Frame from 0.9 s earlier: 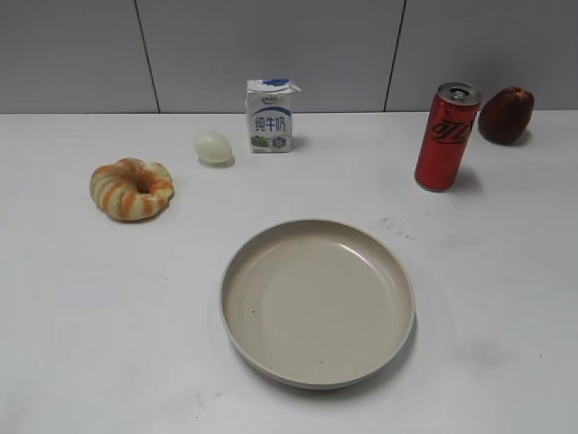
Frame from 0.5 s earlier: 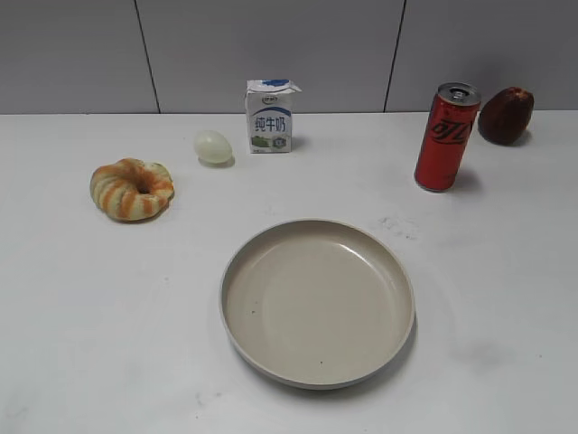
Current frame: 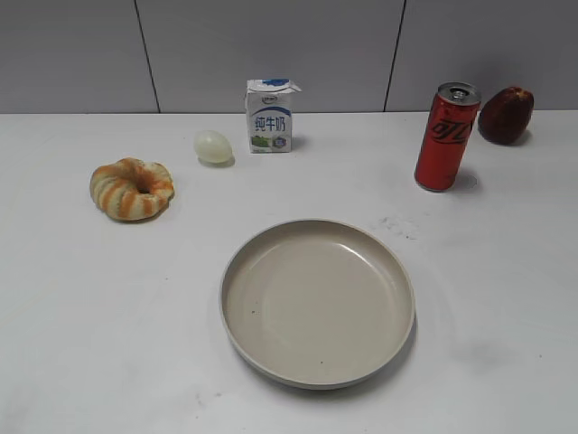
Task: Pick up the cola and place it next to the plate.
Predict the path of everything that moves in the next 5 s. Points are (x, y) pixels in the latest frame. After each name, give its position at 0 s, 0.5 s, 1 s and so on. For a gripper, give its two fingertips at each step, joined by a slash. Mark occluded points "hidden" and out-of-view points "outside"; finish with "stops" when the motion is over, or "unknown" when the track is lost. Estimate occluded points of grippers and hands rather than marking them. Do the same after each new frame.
red cola can: (448, 137) (448, 137) (448, 137) (448, 137) (448, 137) (448, 137) (459, 131) (475, 126) (470, 191) (465, 248) (458, 253)
black robot gripper: outside outside outside outside (429, 90)/(484, 90) (428, 106)/(481, 106) (438, 106)/(492, 105) (454, 99)/(510, 98) (449, 167)/(510, 164) (442, 226)/(508, 222) (434, 233)/(501, 230)

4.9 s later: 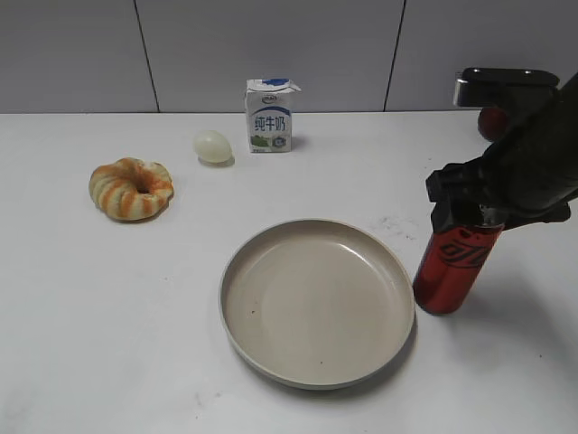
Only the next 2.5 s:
black robot gripper: (435, 232)/(501, 230) (428, 231)/(499, 228) (480, 141)/(543, 140) (529, 75)/(576, 75) outside outside

